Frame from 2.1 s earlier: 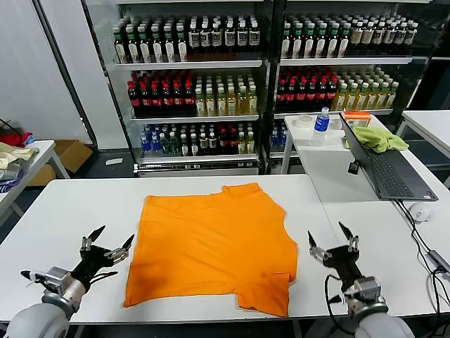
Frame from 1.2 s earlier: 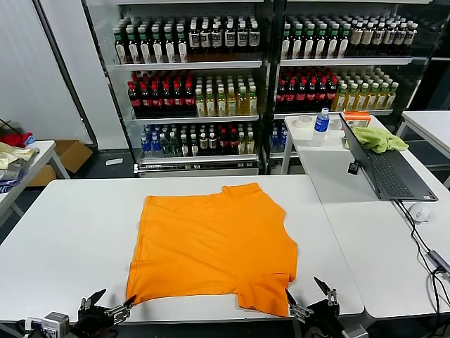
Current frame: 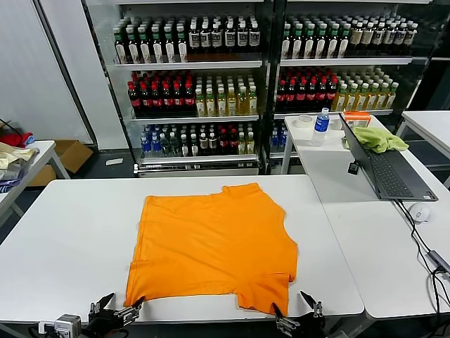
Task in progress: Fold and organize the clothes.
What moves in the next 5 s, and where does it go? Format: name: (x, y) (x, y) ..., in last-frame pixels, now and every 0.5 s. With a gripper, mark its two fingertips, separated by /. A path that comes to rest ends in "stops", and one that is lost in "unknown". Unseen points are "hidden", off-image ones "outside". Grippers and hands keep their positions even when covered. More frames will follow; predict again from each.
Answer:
orange T-shirt: (214, 247) (214, 247) (215, 247) (215, 247) (216, 254) (216, 247) (216, 241) (216, 238) stops
robot's left gripper: (114, 296)/(140, 298) (126, 297)/(136, 298) (130, 289)/(131, 289) (128, 291)/(130, 291) (122, 300)/(123, 300) (123, 281)/(125, 281) (131, 264)/(132, 265) (136, 256)/(137, 256) (139, 249)/(140, 249) (132, 244)/(143, 247) (123, 253)/(147, 257)
robot's right gripper: (297, 295)/(275, 304) (286, 298)/(280, 300) (287, 286)/(286, 287) (290, 295)/(288, 295) (290, 298)/(288, 299) (289, 273)/(287, 274) (286, 249)/(284, 249) (285, 240)/(284, 241) (282, 245)/(281, 246) (291, 244)/(278, 248) (304, 253)/(279, 262)

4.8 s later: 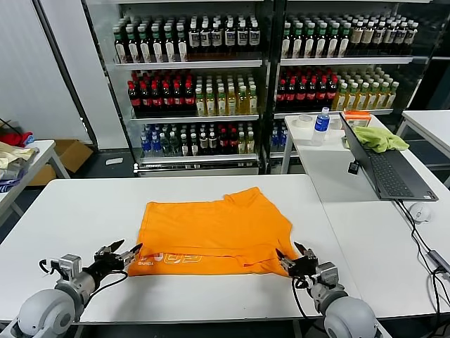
orange T-shirt: (216, 237) (216, 237) (216, 239) (215, 241) (215, 244) (213, 252) (212, 259) stops
robot's left gripper: (122, 244)/(142, 247) (122, 261)/(147, 263) (129, 262)/(145, 263) (140, 265)/(142, 265) (134, 272)/(135, 273) (131, 285)/(132, 285) (121, 270)/(134, 273) (112, 242)/(139, 249) (120, 226)/(145, 230) (126, 215)/(150, 218) (128, 216)/(151, 218)
robot's right gripper: (301, 246)/(278, 253) (306, 262)/(279, 269) (297, 266)/(284, 269) (291, 268)/(289, 268) (291, 278)/(289, 278) (293, 289)/(291, 289) (306, 281)/(290, 286) (313, 242)/(285, 250) (296, 208)/(270, 212) (278, 195)/(255, 197) (267, 197)/(245, 199)

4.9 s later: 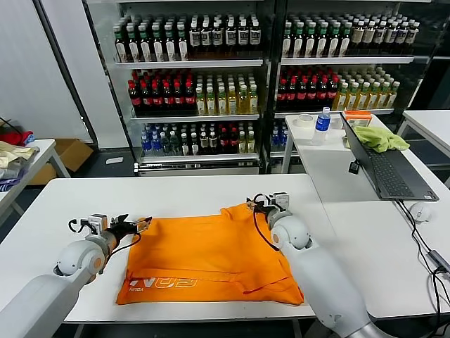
orange T-shirt: (212, 259) (212, 259) (212, 259) (211, 258) (211, 258) (210, 265) (210, 270) stops
robot's left gripper: (128, 215)/(150, 217) (129, 218)/(151, 219) (130, 219)/(148, 220) (141, 220)/(146, 220) (141, 215)/(143, 215) (139, 229)/(140, 229) (136, 244)/(137, 244) (135, 252)/(137, 253) (126, 247)/(137, 249) (119, 256)/(145, 258) (120, 262)/(146, 260)
robot's right gripper: (269, 196)/(246, 198) (265, 200)/(244, 202) (259, 202)/(244, 203) (252, 203)/(250, 203) (257, 201)/(255, 201) (268, 220)/(266, 220) (271, 233)/(269, 233) (273, 236)/(271, 236) (281, 240)/(268, 243) (291, 248)/(264, 255) (295, 254)/(267, 260)

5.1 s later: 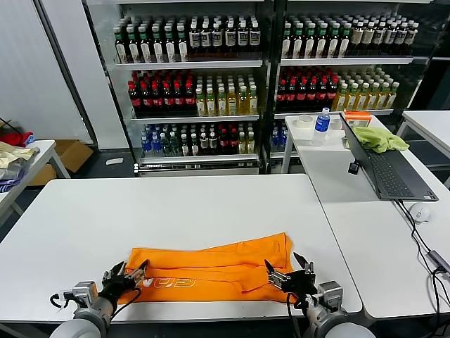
orange T-shirt: (210, 273) (210, 273) (202, 270) (131, 263) (137, 264) (152, 264) (158, 264) stops
robot's left gripper: (123, 263)/(146, 261) (135, 266)/(142, 265) (125, 252)/(127, 252) (53, 239)/(56, 239) (78, 230)/(80, 230) (131, 237)/(133, 237) (158, 236)/(160, 236) (175, 237)/(178, 237) (186, 232)/(201, 233) (128, 237)/(154, 237) (111, 252)/(137, 250)
robot's right gripper: (295, 254)/(267, 260) (295, 255)/(267, 261) (297, 253)/(269, 259) (295, 249)/(267, 256) (300, 250)/(272, 256) (307, 251)/(279, 256) (313, 251)/(284, 256) (314, 251)/(285, 256) (313, 249)/(285, 254) (312, 245)/(283, 250) (311, 246)/(282, 251)

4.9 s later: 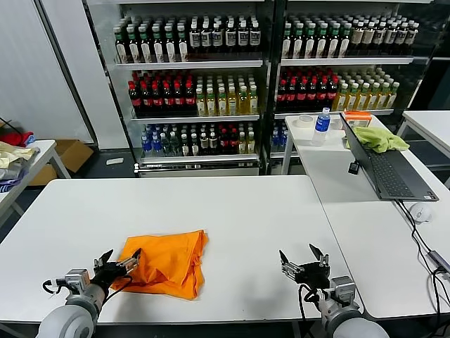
orange T-shirt: (160, 265) (160, 265) (159, 264) (124, 261) (122, 261) (129, 262) (143, 263) (159, 265) stops
robot's left gripper: (112, 250)/(139, 249) (113, 257)/(135, 255) (124, 256)/(131, 256) (100, 243)/(101, 243) (23, 229)/(25, 229) (123, 240)/(125, 240) (158, 234)/(160, 234) (165, 221)/(176, 221) (115, 207)/(142, 207) (75, 217)/(104, 214) (59, 221)/(89, 216)
robot's right gripper: (311, 246)/(282, 251) (311, 246)/(282, 251) (311, 245)/(283, 250) (311, 242)/(282, 248) (309, 240)/(281, 246) (313, 242)/(284, 248) (313, 243)/(284, 250) (312, 242)/(282, 248) (284, 243)/(256, 249) (236, 245)/(211, 253) (216, 251)/(193, 259)

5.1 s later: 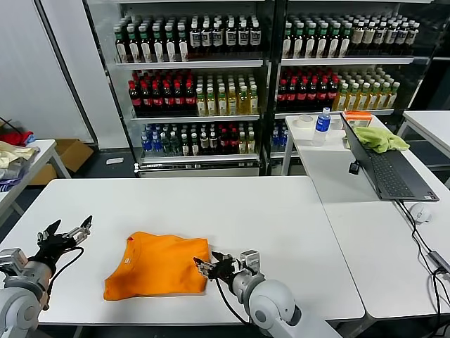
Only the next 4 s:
orange T-shirt: (160, 266) (160, 266) (165, 265) (173, 263) (180, 262) (186, 261) stops
robot's left gripper: (59, 221)/(89, 216) (61, 222)/(90, 218) (60, 224)/(90, 219) (63, 225)/(93, 220) (69, 223)/(98, 219) (76, 222)/(105, 219) (90, 215)/(118, 215) (89, 210)/(118, 213) (84, 208)/(115, 212)
robot's right gripper: (214, 253)/(194, 260) (206, 259)/(200, 260) (206, 257)/(204, 257) (223, 251)/(222, 251) (245, 241)/(243, 242) (259, 233)/(247, 236) (299, 209)/(272, 215) (314, 202)/(285, 207) (317, 198)/(288, 203)

